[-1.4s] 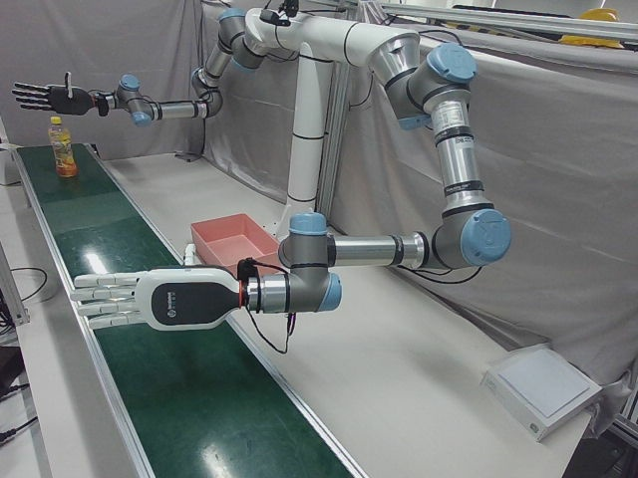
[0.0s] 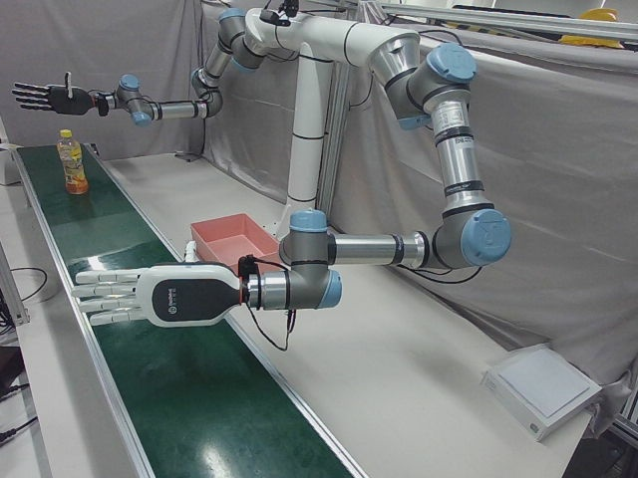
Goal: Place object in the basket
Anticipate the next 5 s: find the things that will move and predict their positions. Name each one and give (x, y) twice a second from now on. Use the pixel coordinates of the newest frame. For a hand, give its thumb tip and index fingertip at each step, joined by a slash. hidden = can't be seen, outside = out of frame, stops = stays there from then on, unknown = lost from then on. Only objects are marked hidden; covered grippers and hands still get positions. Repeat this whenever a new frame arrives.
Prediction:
tea bottle with yellow cap: (72, 163) (76, 170) (81, 177) (85, 183) (90, 191) (96, 199) (101, 207) (107, 216) (113, 227) (120, 238) (128, 249)
right robot hand: (191, 244)/(76, 278) (191, 245)/(76, 280) (190, 245)/(76, 282) (189, 248)/(78, 289) (189, 256)/(84, 306) (188, 246)/(85, 289) (179, 240)/(77, 279) (169, 237)/(68, 273) (164, 232)/(64, 264) (164, 227)/(64, 256) (165, 223)/(65, 248)

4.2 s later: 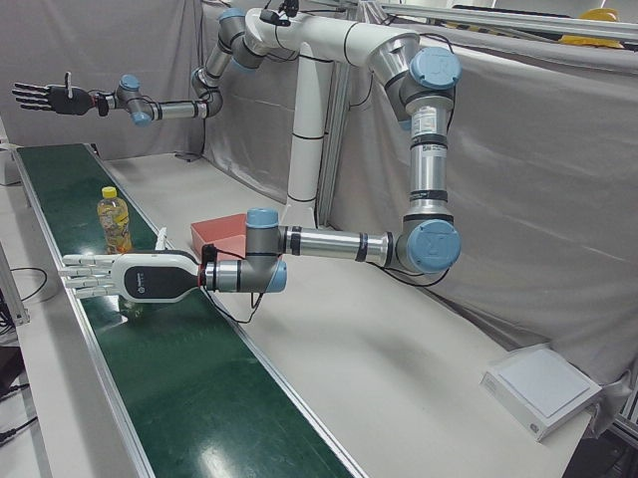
tea bottle with yellow cap: (116, 231) (123, 242) (131, 253) (141, 247) (151, 236) (162, 226) (185, 220) (208, 214) (227, 209) (236, 207) (243, 230)
right robot hand: (163, 229)/(63, 260) (164, 225)/(64, 253) (165, 222)/(65, 246) (164, 213)/(86, 229) (162, 202)/(113, 209) (162, 192)/(139, 190) (185, 190)/(166, 187) (208, 188)/(192, 185) (228, 186)/(212, 183) (242, 184)/(220, 181) (260, 173)/(202, 173)

